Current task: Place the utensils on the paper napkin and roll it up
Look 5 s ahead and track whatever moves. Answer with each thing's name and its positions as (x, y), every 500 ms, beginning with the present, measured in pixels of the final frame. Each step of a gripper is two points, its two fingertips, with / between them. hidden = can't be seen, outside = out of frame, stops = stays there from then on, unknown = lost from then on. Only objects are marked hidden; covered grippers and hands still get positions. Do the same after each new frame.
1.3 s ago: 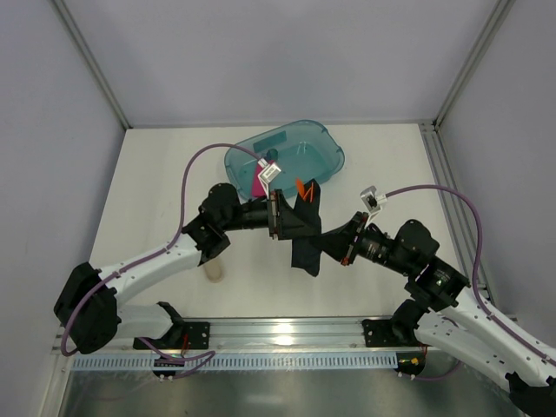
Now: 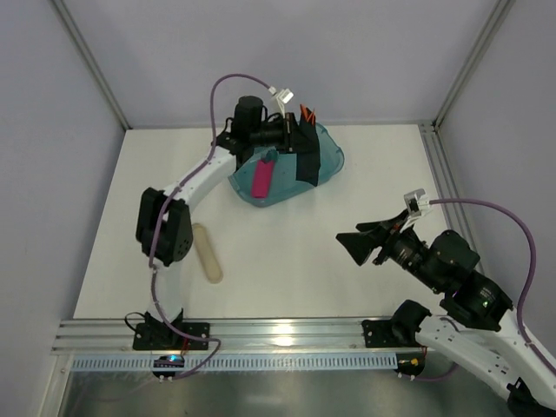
black napkin roll with orange utensils: (308, 148) (289, 149) (289, 149) (288, 170) (290, 183) stops
teal plastic bin: (285, 162) (285, 162) (285, 162) (288, 170) (291, 175) stops
pink napkin roll with teal utensils: (264, 175) (264, 175) (264, 175) (266, 183) (268, 188) stops
robot's left gripper: (316, 149)/(318, 149) (296, 151)/(297, 150) (296, 149)/(297, 148) (296, 184)/(297, 183) (297, 187)/(298, 187) (299, 189)/(305, 188) (297, 187)/(305, 185) (291, 181)/(302, 179) (286, 165)/(298, 165) (281, 179)/(296, 182) (243, 189)/(270, 199)
robot's right gripper: (338, 233)/(356, 224) (333, 237)/(353, 228) (332, 239)/(352, 230) (329, 243)/(349, 234) (327, 243)/(347, 234) (327, 243)/(347, 234) (328, 244)/(348, 234) (329, 244)/(348, 234) (330, 244)/(349, 234) (333, 240)/(359, 231) (348, 208)/(379, 210)

